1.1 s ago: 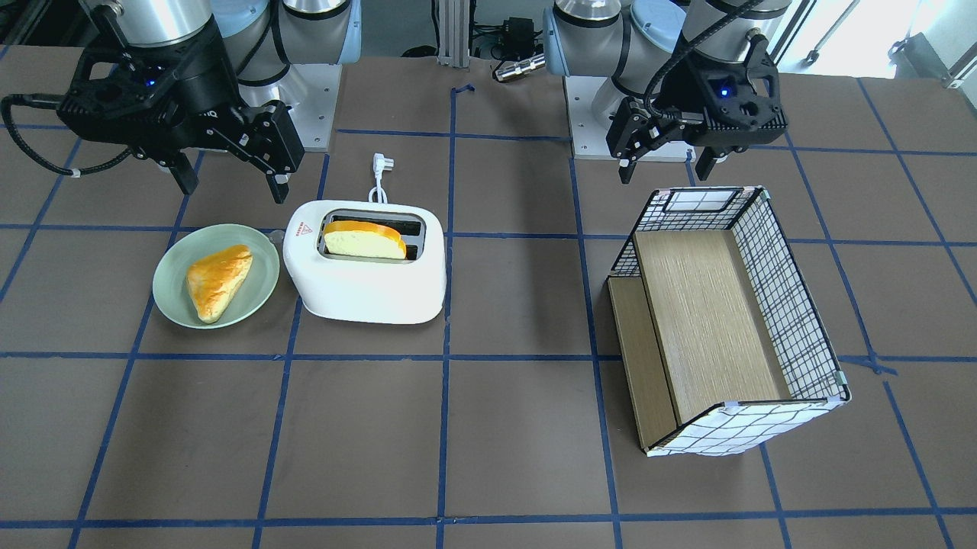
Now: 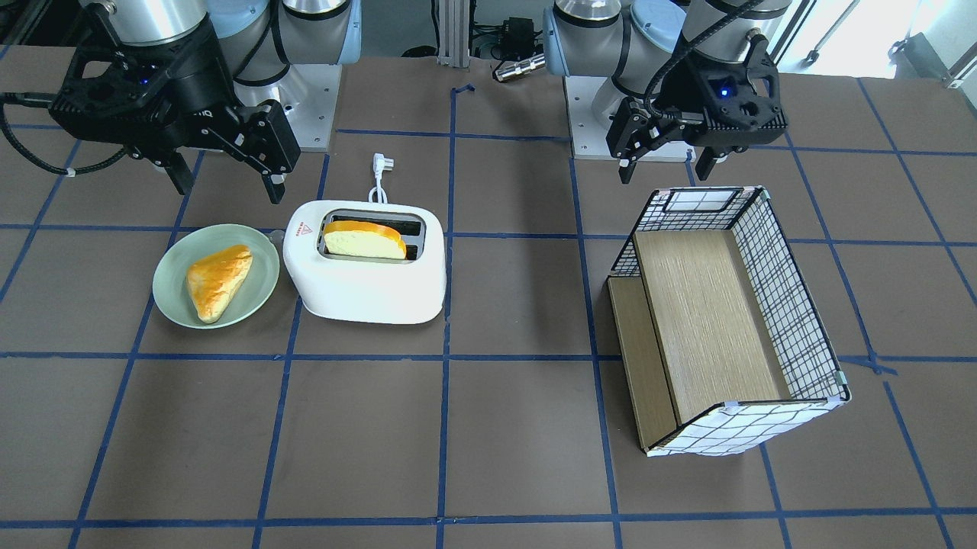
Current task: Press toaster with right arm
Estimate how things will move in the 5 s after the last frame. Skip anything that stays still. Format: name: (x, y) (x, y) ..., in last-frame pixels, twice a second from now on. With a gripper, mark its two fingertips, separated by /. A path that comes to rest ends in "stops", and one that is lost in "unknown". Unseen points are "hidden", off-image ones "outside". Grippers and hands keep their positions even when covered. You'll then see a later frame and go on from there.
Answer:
robot's right gripper: (276, 199)/(191, 190) (262, 203)/(198, 195) (239, 195)/(239, 195) (229, 194)/(228, 194) (232, 210)/(232, 211) (260, 218)/(260, 218) (274, 224)/(274, 224) (281, 226)/(281, 226) stops

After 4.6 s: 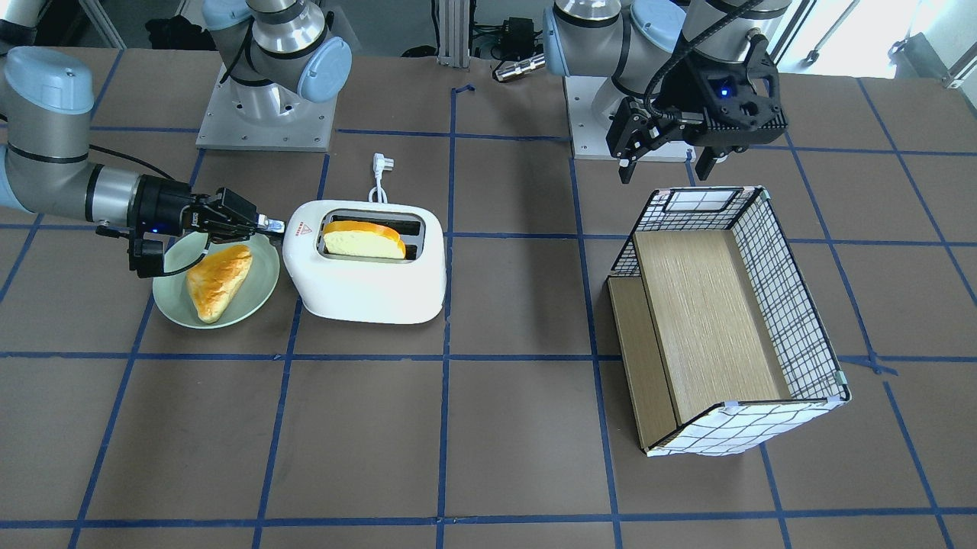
robot's right gripper: (283, 231)/(283, 231) (284, 233)/(284, 233) (286, 234)/(286, 234) (283, 238)/(283, 238) (284, 241)/(284, 241) (284, 242)/(284, 242) (239, 234)/(239, 234) (181, 186)/(180, 186) (205, 161)/(196, 158) (262, 185)/(209, 172) (271, 199)/(195, 181)

